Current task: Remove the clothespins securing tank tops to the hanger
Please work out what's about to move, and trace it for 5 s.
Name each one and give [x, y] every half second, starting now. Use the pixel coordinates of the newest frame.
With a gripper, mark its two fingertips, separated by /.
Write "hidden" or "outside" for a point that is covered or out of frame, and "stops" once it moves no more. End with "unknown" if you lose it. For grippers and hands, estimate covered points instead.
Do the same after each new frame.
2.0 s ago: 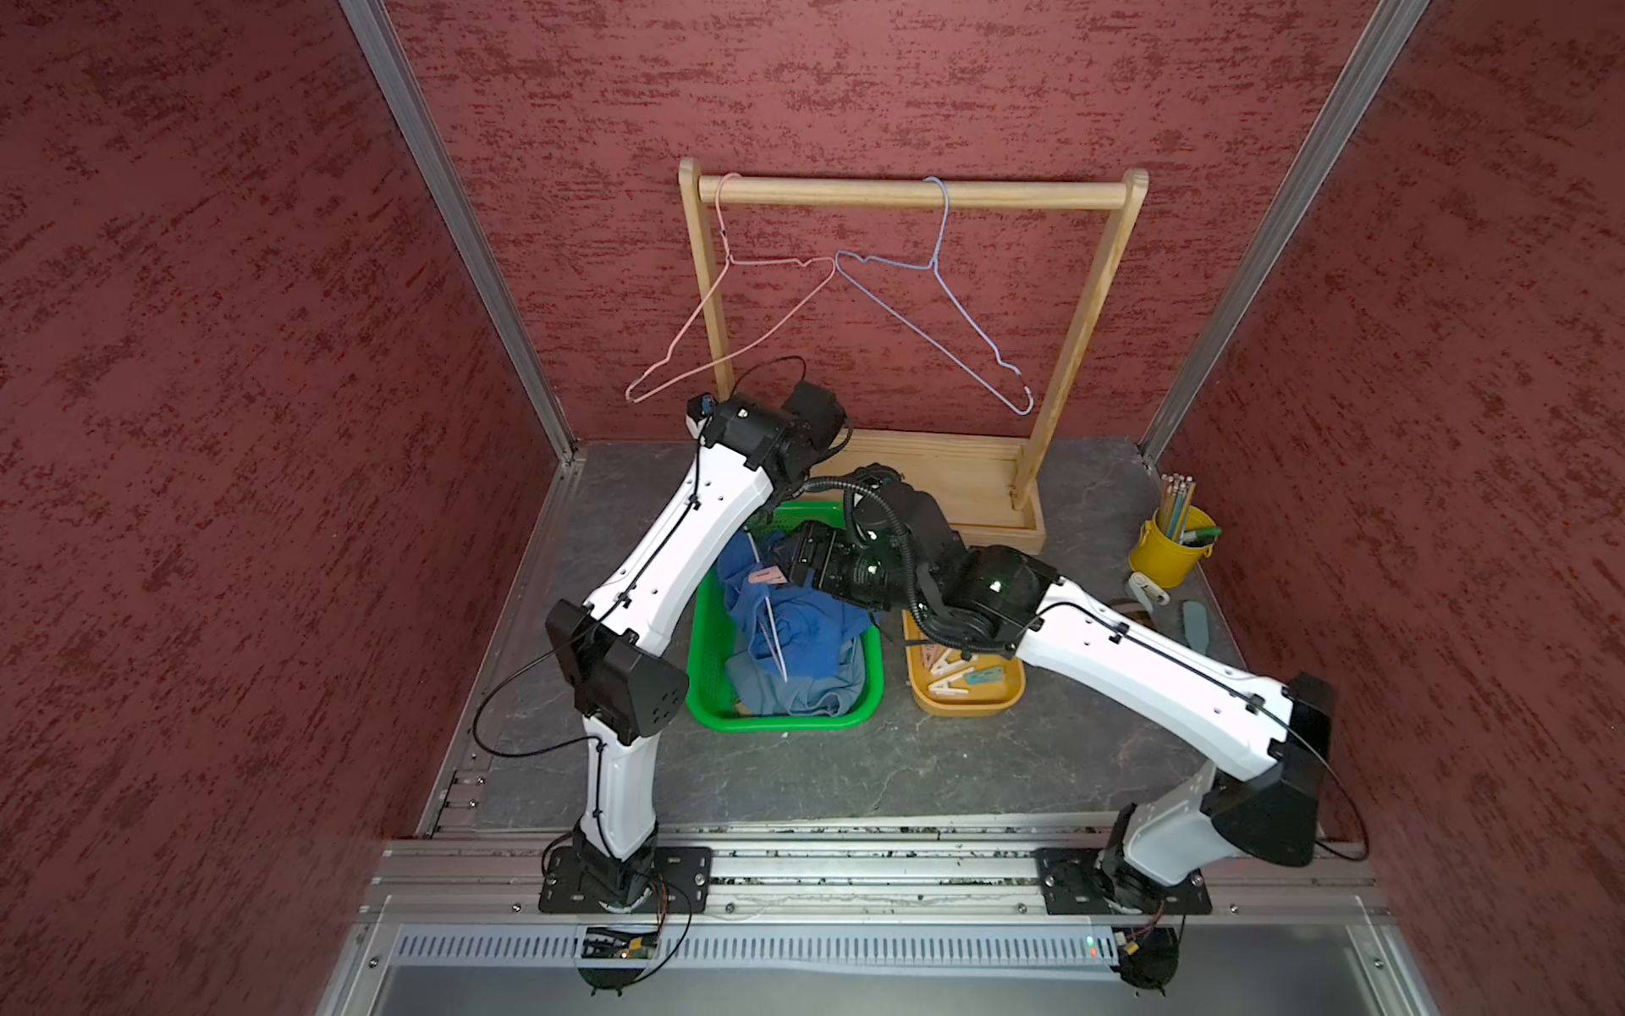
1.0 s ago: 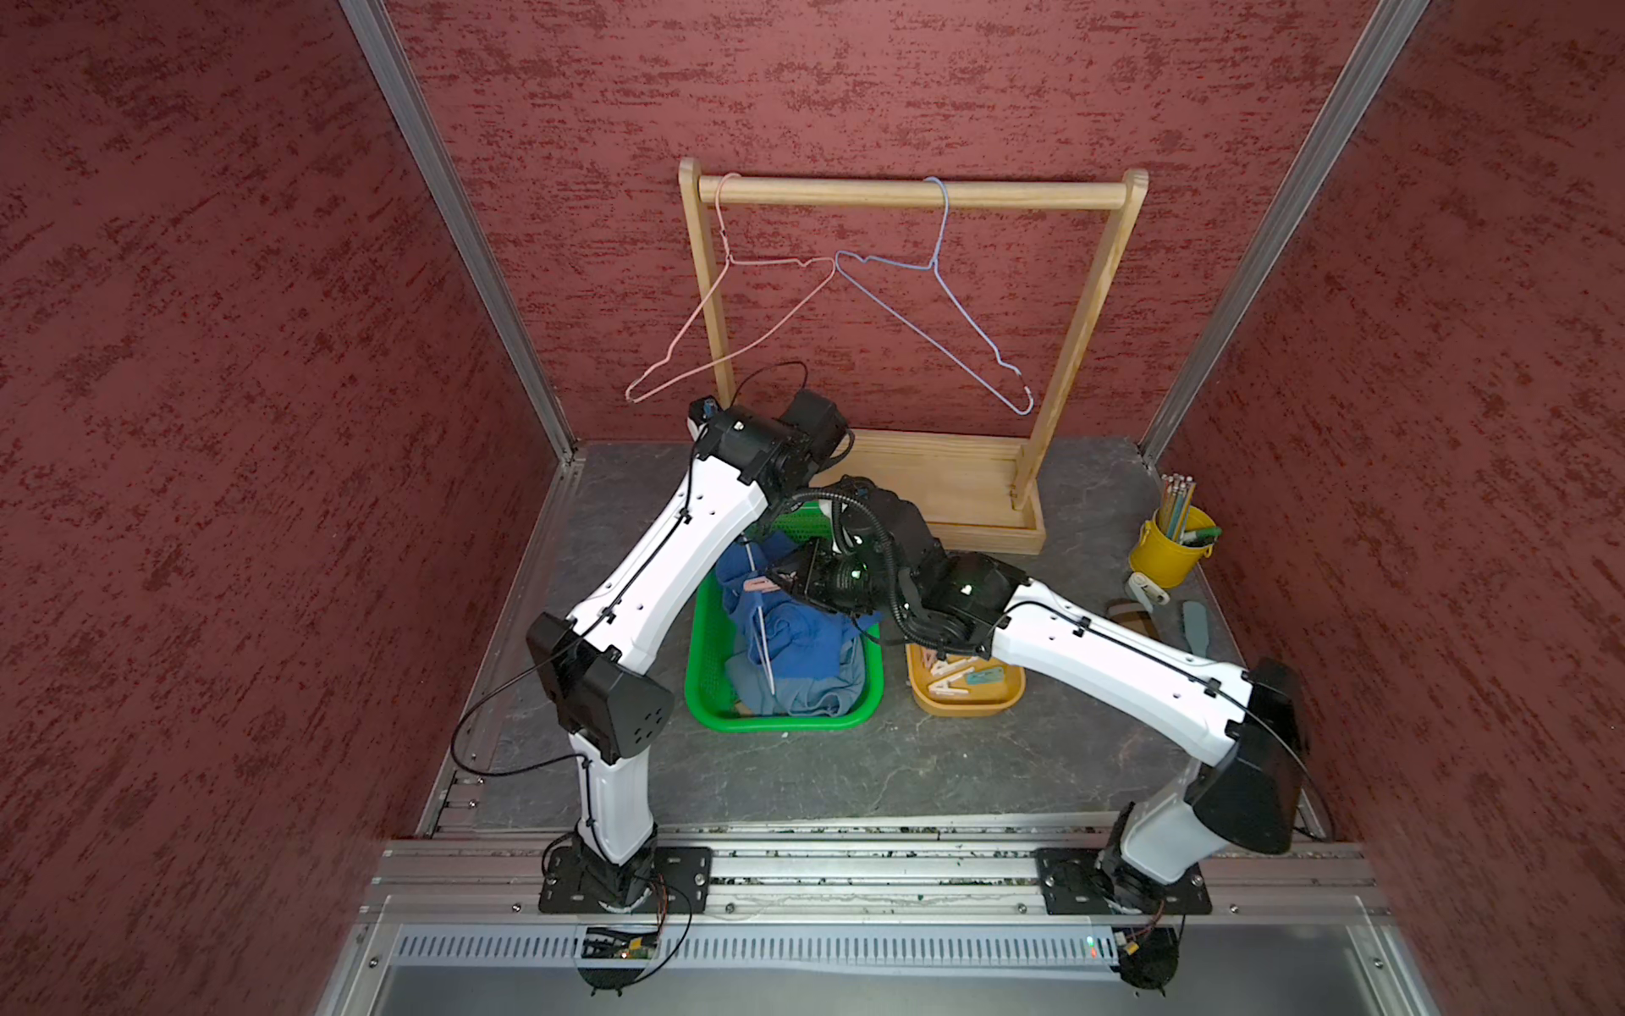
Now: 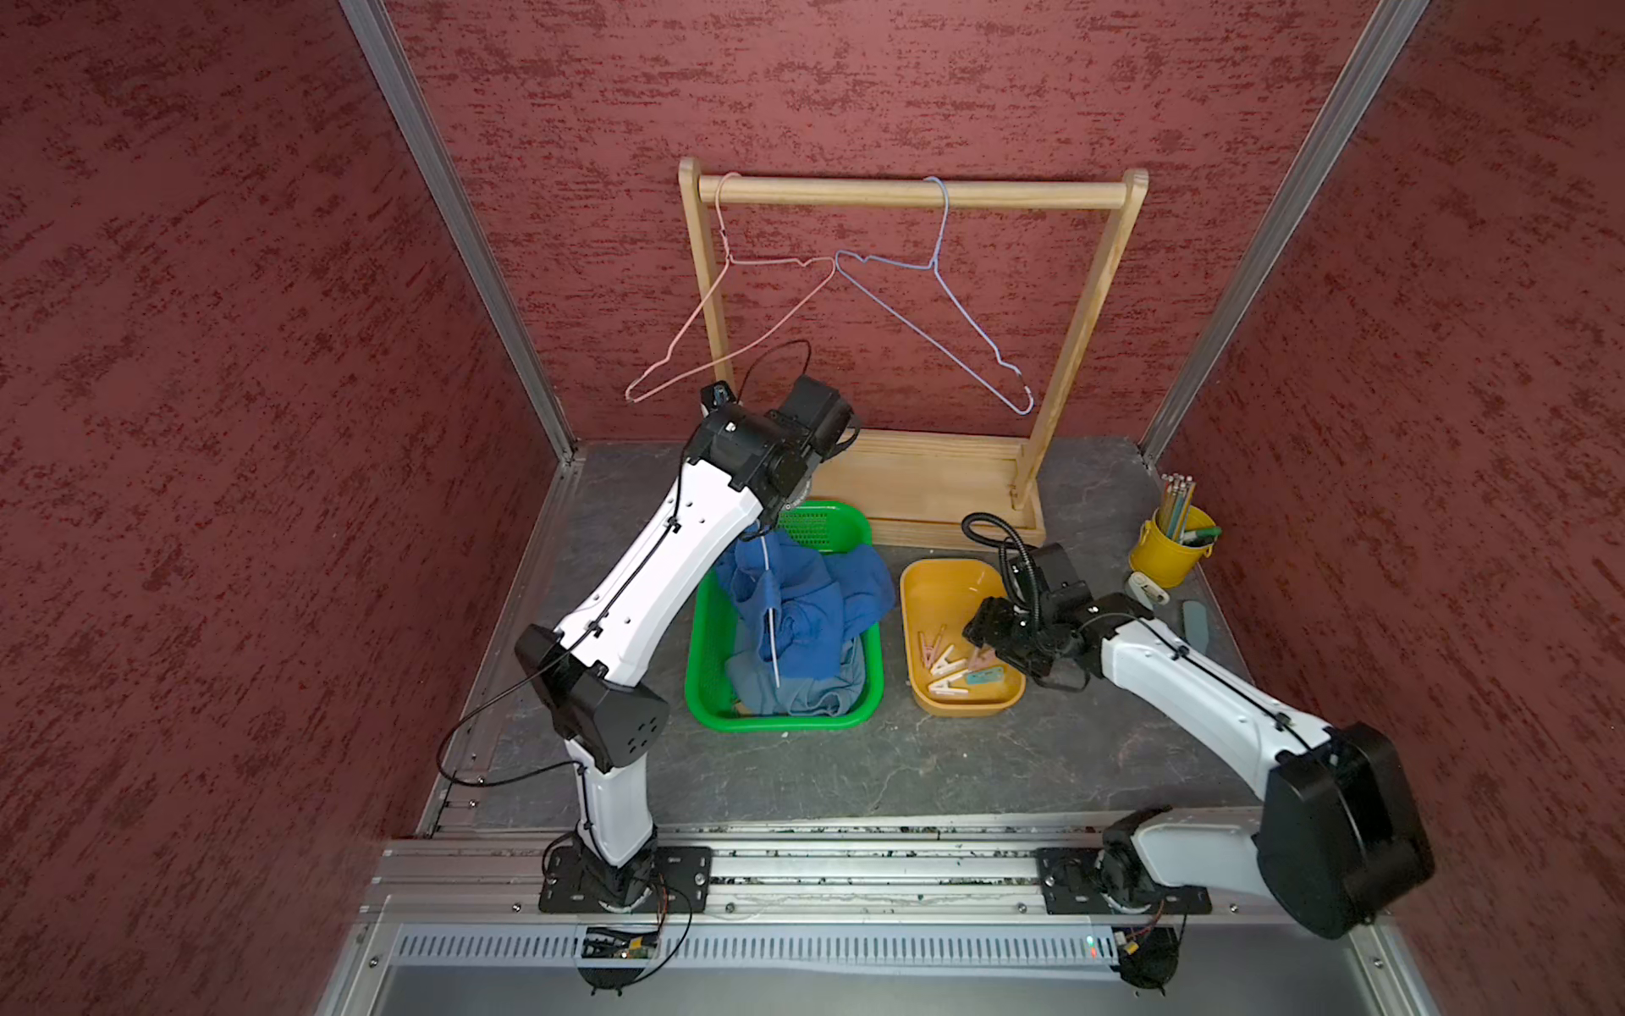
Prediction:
pale grey-green clothespin: hidden hidden hidden hidden hidden [747, 533] [714, 547] [727, 553] [727, 556] [719, 556] [710, 563]
white wire hanger: [769, 587] [780, 589] [791, 584] [791, 586] [791, 590] [796, 593] [788, 619] [793, 612] [798, 618] [810, 623] [826, 616]
robot's left gripper: [739, 483]/[741, 483] [746, 487]/[748, 486] [753, 492]/[755, 491] [754, 496]/[756, 495] [725, 513]/[754, 497] [645, 553]/[695, 496] [679, 543]/[708, 481] [712, 596]/[732, 541] [726, 570]/[732, 542] [728, 562]/[730, 552] [695, 561]/[698, 551]
robot's right gripper: [963, 633]/[998, 653] [917, 554]/[964, 569] [785, 628]/[836, 630] [776, 613]/[807, 613] [790, 611]/[793, 611] [803, 630]/[806, 630] [807, 663]/[810, 661] [824, 649]/[827, 647] [827, 662]/[830, 660] [829, 663]/[832, 661] [851, 665]/[854, 664]

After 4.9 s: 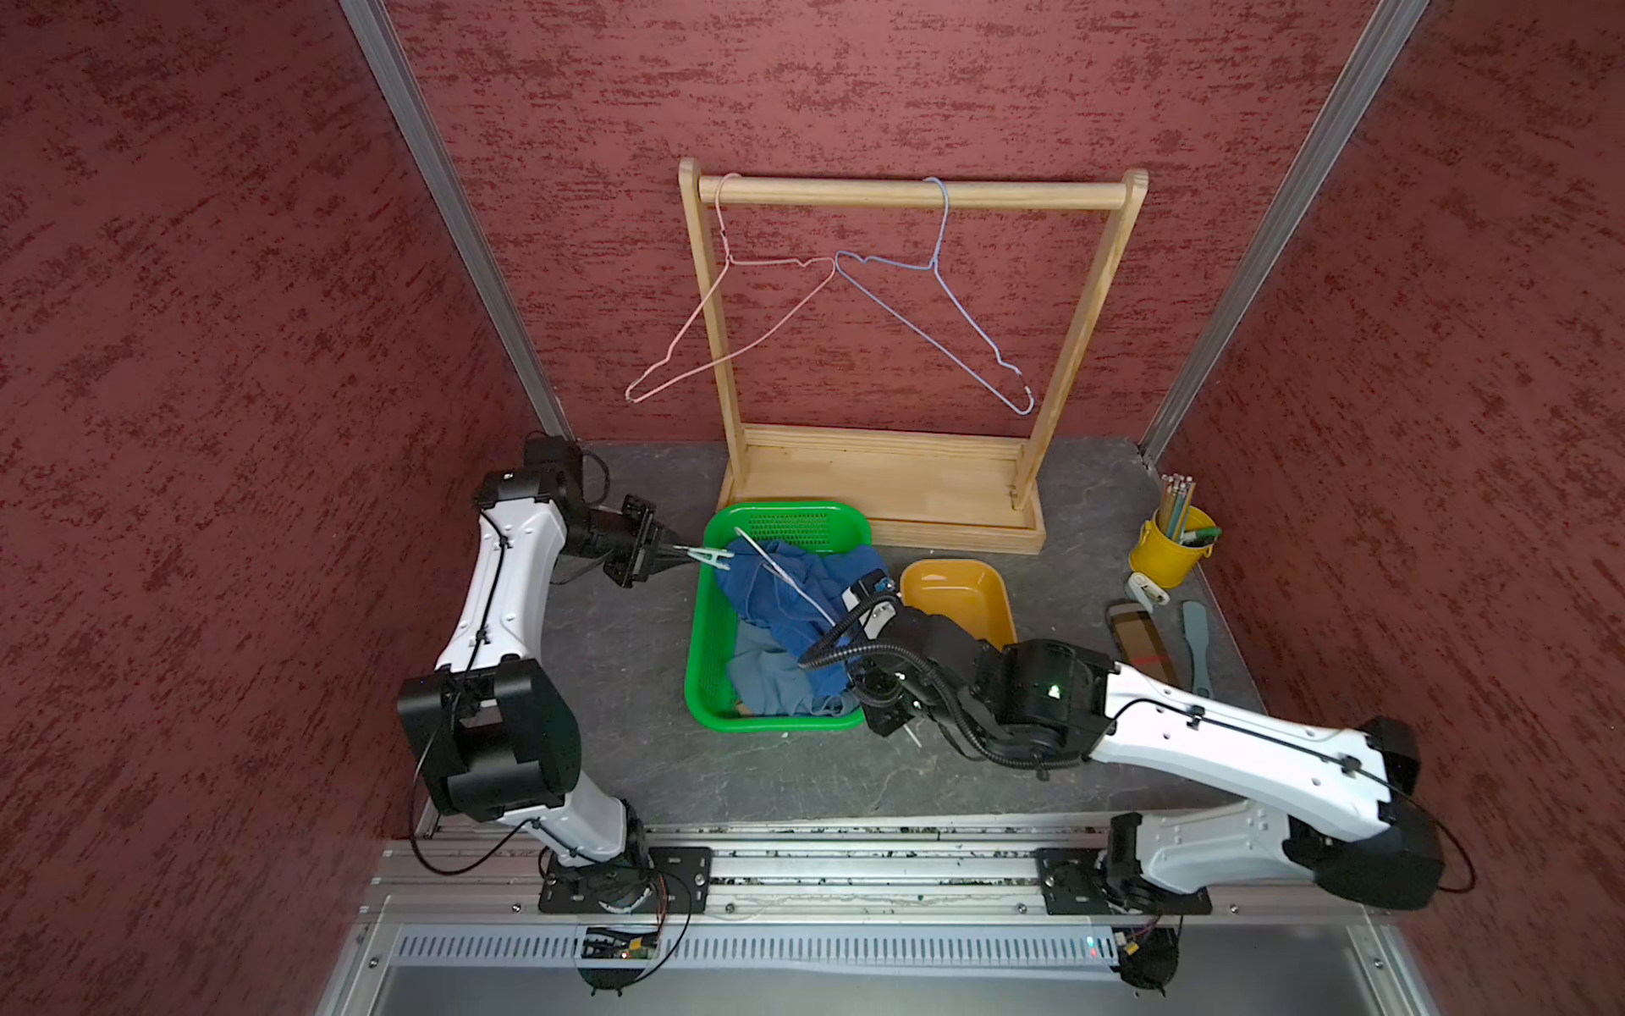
pale grey-green clothespin: [708, 556] [766, 614] [830, 653] hidden hidden hidden hidden [975, 676] stops
white wire hanger: [825, 625] [823, 570] [818, 543] [819, 538] [822, 536] [823, 538] [825, 536] [828, 528] [812, 551] stops
robot's left gripper: [696, 556]/[699, 545] [750, 611]/[758, 598] [859, 634]/[869, 625] [951, 635]/[962, 630] [971, 653]/[982, 650] [953, 663]/[983, 659] [949, 662]/[1013, 663] [794, 677]/[845, 665] [681, 600]/[718, 571] [711, 566]/[721, 559] [714, 559]/[733, 542]
robot's right gripper: [852, 669]/[855, 667] [855, 581]/[857, 580] [847, 548]/[848, 548] [854, 545]/[855, 546] [855, 549]/[856, 549] [854, 556]/[856, 557] [856, 552]/[858, 552] [858, 547]/[859, 547] [846, 573]/[847, 574] [843, 567]/[844, 568] [856, 574]/[857, 574]

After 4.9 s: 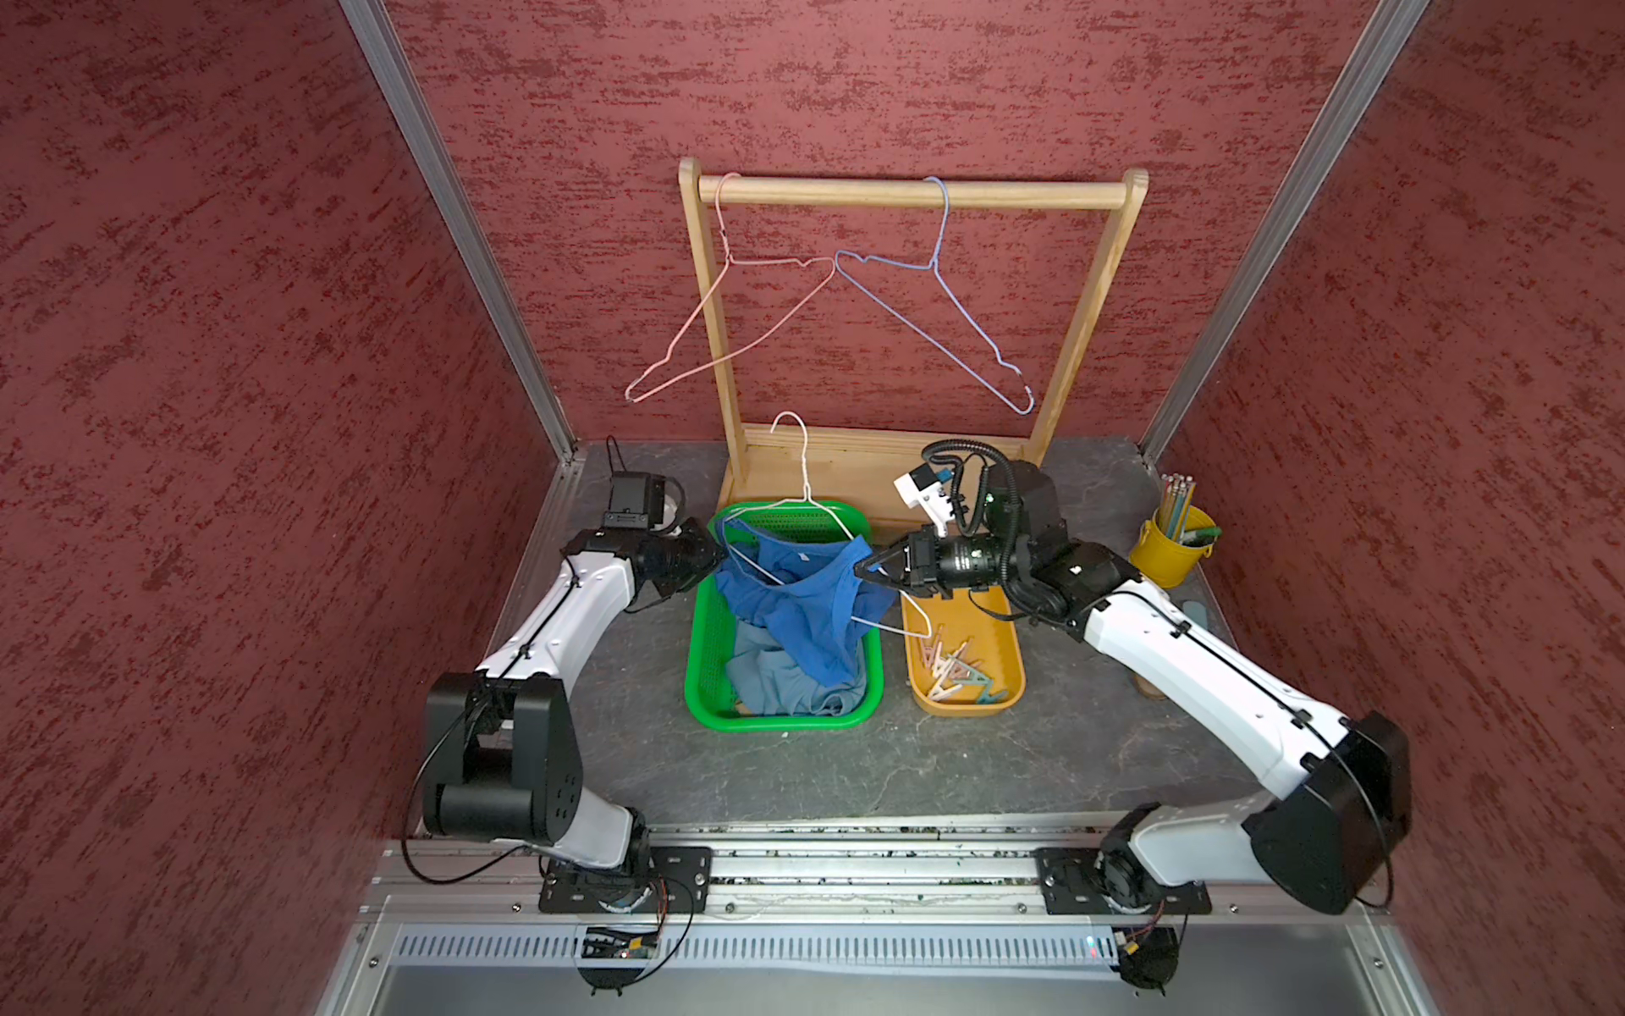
white wire hanger: [820, 546] [823, 554] [828, 559] [835, 558] [830, 557] [799, 564] [781, 567] [731, 530] [676, 521] [673, 533] [655, 532]
blue tank top: [805, 599] [802, 604] [801, 603] [804, 603] [807, 605] [801, 606] [799, 607] [806, 597] [781, 594] [767, 620] [767, 625]
robot's left gripper: [715, 564]/[726, 554] [732, 542]/[756, 523] [719, 553]/[719, 553] [704, 541]/[705, 541] [748, 594]/[773, 573] [688, 501]/[752, 478] [768, 501]/[786, 494] [725, 461]/[727, 461] [617, 429]/[620, 428] [667, 463]/[670, 463] [696, 466]/[699, 467]
robot's right gripper: [854, 571]/[855, 572] [856, 577]/[857, 578] [860, 576]/[861, 577] [873, 587]/[874, 587] [866, 569]/[867, 569] [825, 590]/[826, 590] [808, 596]/[809, 597] [775, 560]/[776, 561] [699, 531]/[700, 532] [823, 605]/[845, 614] [840, 595]/[870, 609]

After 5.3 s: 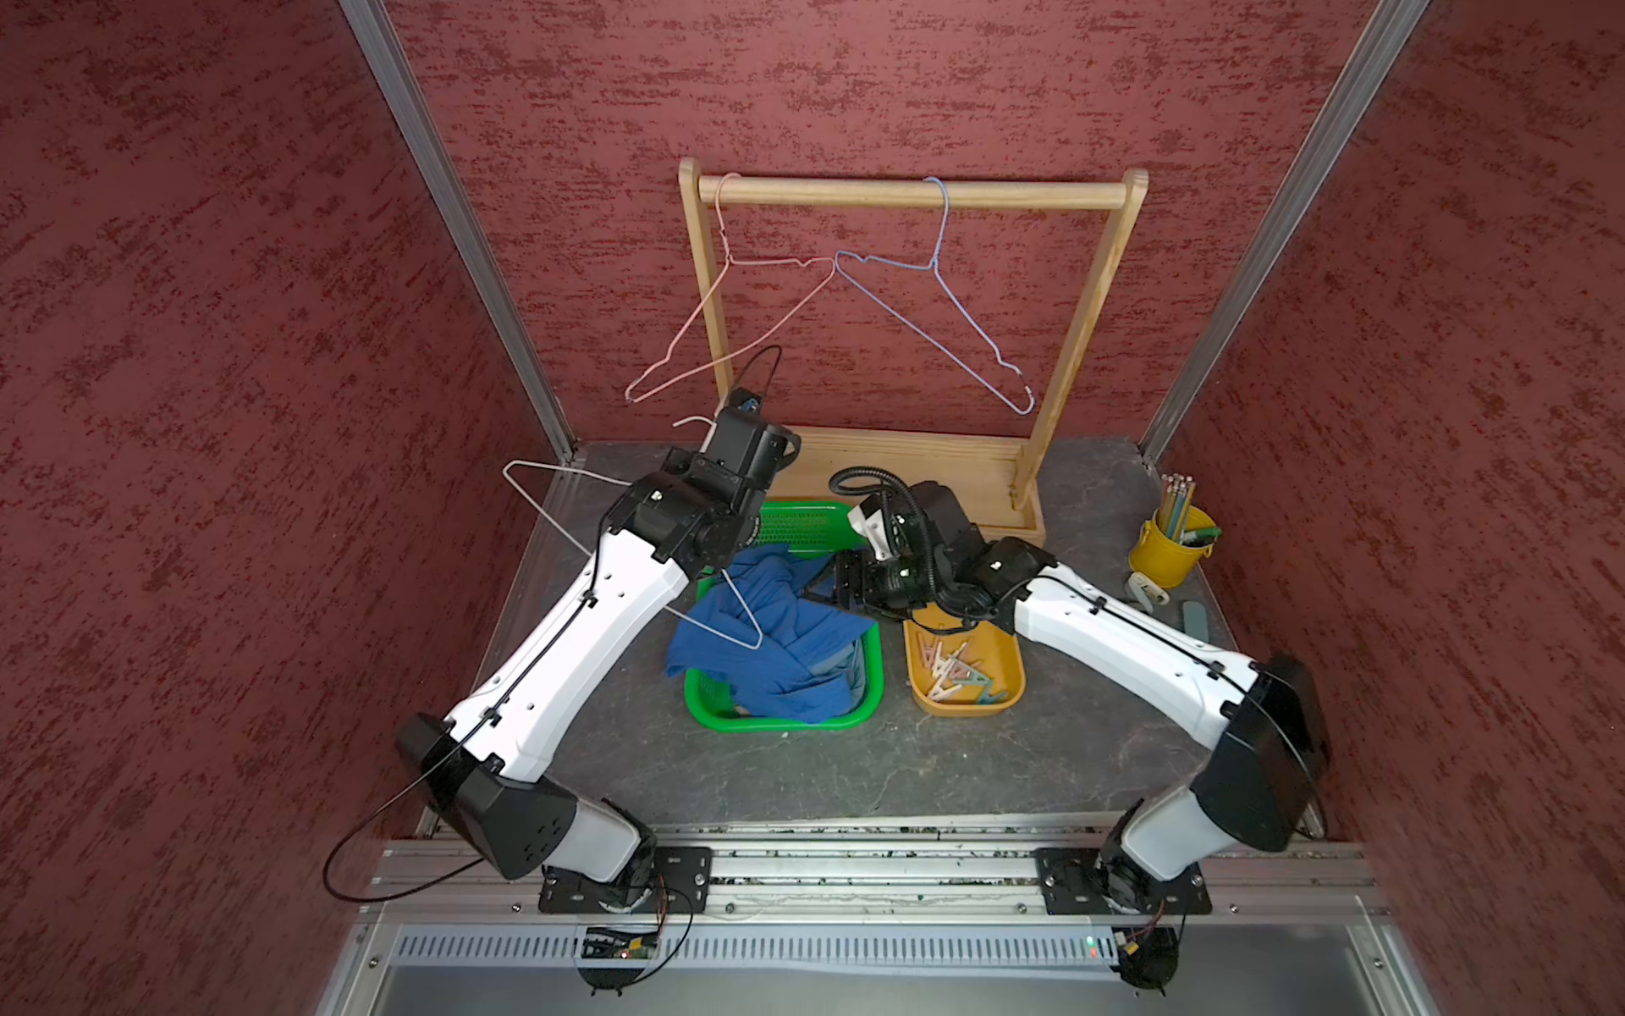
white wire hanger: [645, 531] [564, 582] [584, 589] [581, 577] [576, 577] [577, 581] [581, 589] [681, 554] [736, 551] [757, 551] [759, 554]
blue tank top: [767, 627] [769, 627] [757, 599] [769, 569] [802, 490] [782, 565] [772, 620] stops
grey-blue tank top: [795, 673] [795, 673] [810, 617] [823, 589] [838, 554] [828, 608] [815, 650] stops
robot's left gripper: [689, 469]/[692, 470] [577, 504]/[581, 504] [571, 516]/[574, 515] [561, 511]/[564, 510] [545, 514]/[548, 513] [543, 519]/[546, 518] [553, 526]/[556, 524] [674, 494]/[677, 493] [724, 480]/[727, 480] [746, 480]/[749, 480] [749, 481]/[752, 481]
robot's right gripper: [803, 593]/[837, 605] [784, 635]/[815, 634] [766, 537]/[768, 537] [802, 487]/[804, 487] [823, 394]/[825, 395] [769, 480]/[771, 481] [810, 582]/[816, 585] [814, 555]/[852, 560] [843, 620]/[874, 619] [837, 648]/[858, 646] [842, 646]/[871, 640]

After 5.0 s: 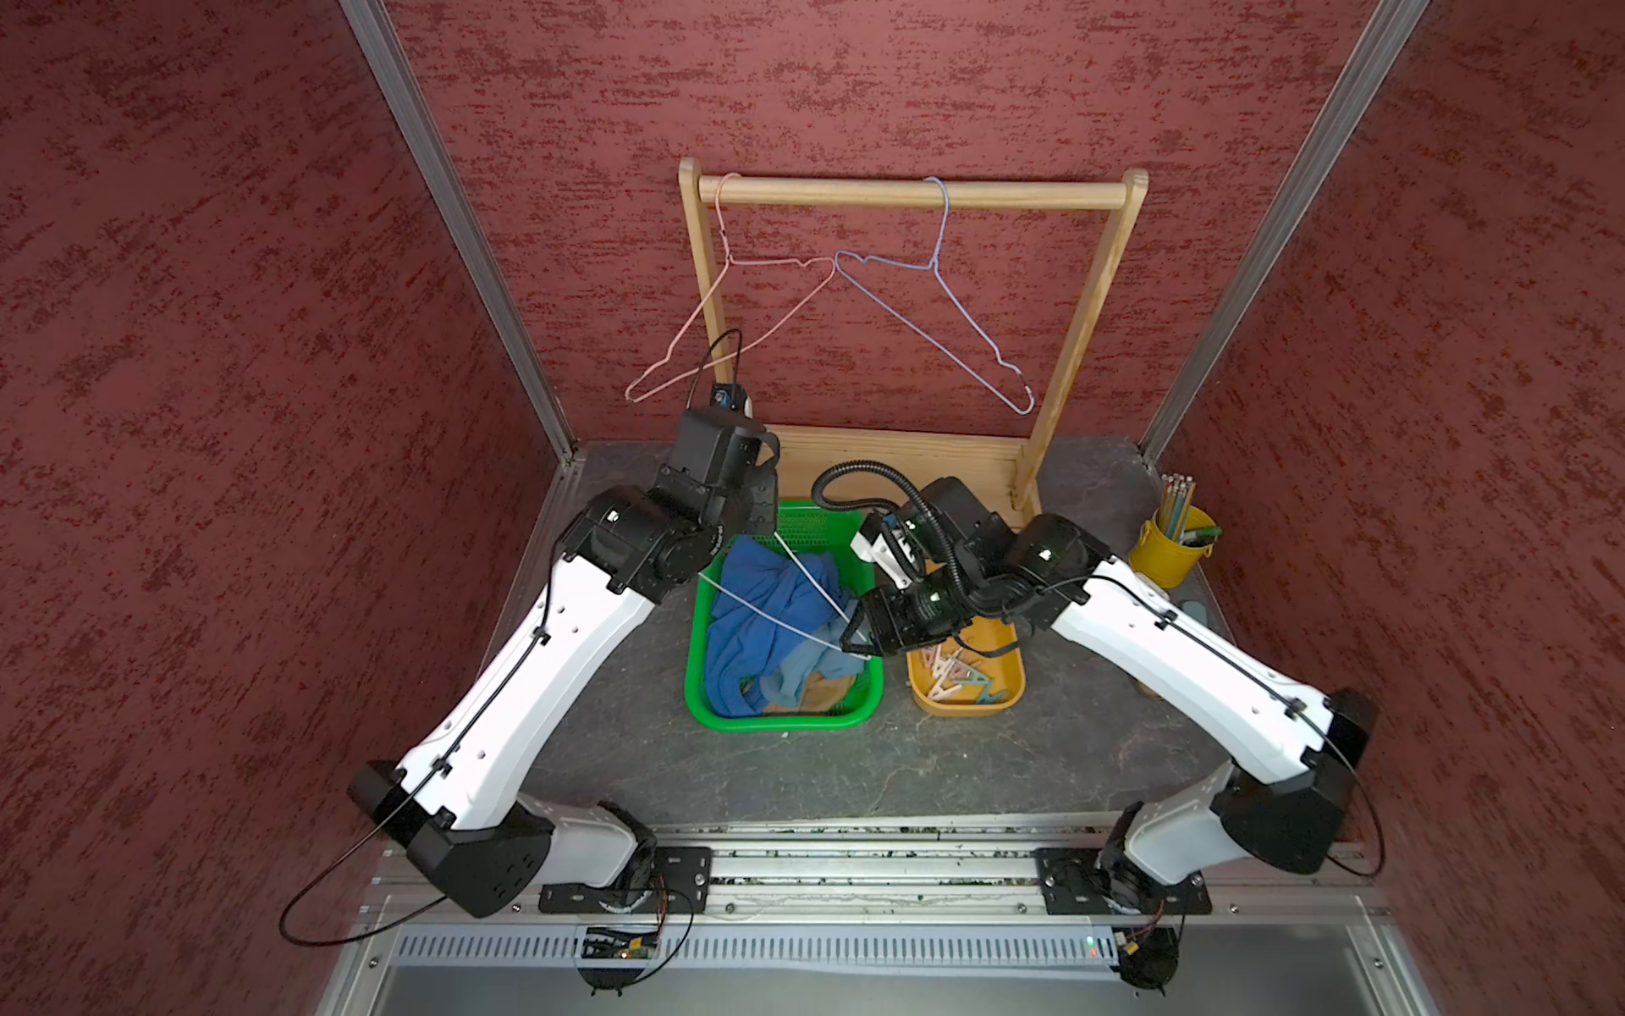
white wire hanger: [759, 554] [769, 544] [796, 492] [799, 387] [835, 325] [842, 326] [859, 316] [875, 299] [867, 310] stops
robot's left gripper: [749, 481]/[752, 481] [740, 478]/[761, 480] [663, 473]/[745, 466] [650, 549]/[725, 528] [654, 582]/[727, 558] [659, 618]/[729, 592] [679, 605]/[745, 578] [683, 604]/[747, 578] [666, 604]/[734, 575] [574, 623]/[649, 601] [606, 637]/[670, 623]
robot's right gripper: [842, 646]/[871, 640] [854, 650]/[855, 650] [864, 615]/[866, 615] [860, 485]/[862, 485] [876, 413]/[878, 413] [885, 426]/[887, 426] [914, 439]/[917, 439] [939, 400]/[941, 400] [890, 447]/[932, 445] [1028, 516]/[1098, 534] [1065, 584]/[1135, 604]

